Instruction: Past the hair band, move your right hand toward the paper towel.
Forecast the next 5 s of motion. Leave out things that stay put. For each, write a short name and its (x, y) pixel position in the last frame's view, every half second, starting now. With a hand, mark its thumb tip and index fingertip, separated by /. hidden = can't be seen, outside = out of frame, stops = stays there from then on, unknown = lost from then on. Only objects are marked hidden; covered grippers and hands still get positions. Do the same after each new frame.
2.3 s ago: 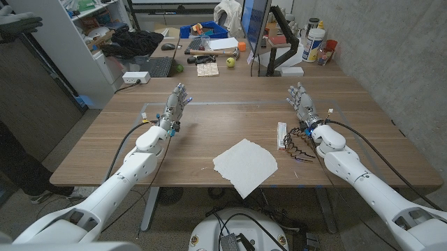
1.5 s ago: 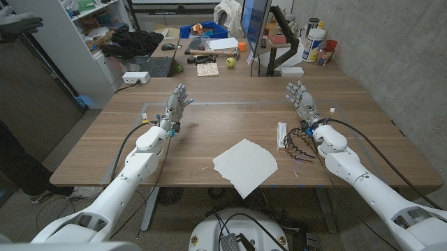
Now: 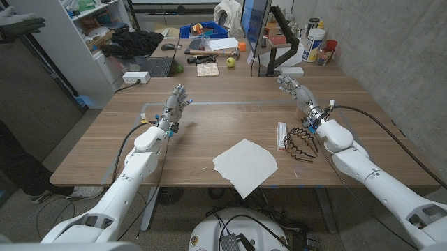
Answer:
right robot hand: (280, 89)/(278, 80) (275, 86)/(273, 78) (271, 83)/(267, 77) (268, 82)/(262, 78) (267, 83)/(260, 80) (266, 84)/(257, 83) (265, 89)/(254, 87) (260, 97)/(250, 93) (255, 106)/(245, 100) (250, 114)/(241, 106) (247, 120)/(238, 112)

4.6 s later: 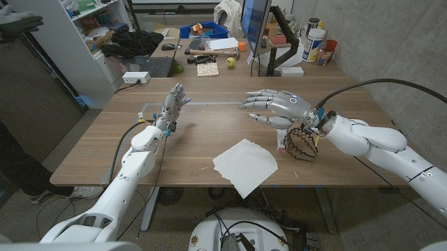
right robot hand: (249, 116)/(240, 107) (246, 121)/(237, 114) (245, 125)/(236, 118) (243, 129)/(234, 122) (242, 133)/(234, 126) (241, 137)/(233, 129) (240, 140)/(232, 134) (239, 144)/(231, 137) (239, 148)/(231, 141) (238, 151)/(230, 145) (238, 154)/(230, 148)

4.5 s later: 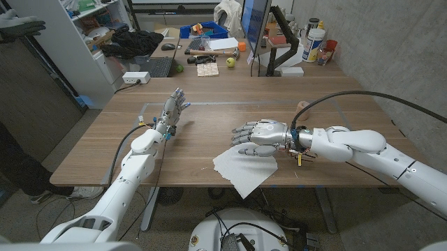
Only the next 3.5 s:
right robot hand: (238, 151)/(230, 145) (238, 154)/(230, 148) (238, 157)/(230, 152) (238, 160)/(229, 155) (238, 162)/(229, 157) stops

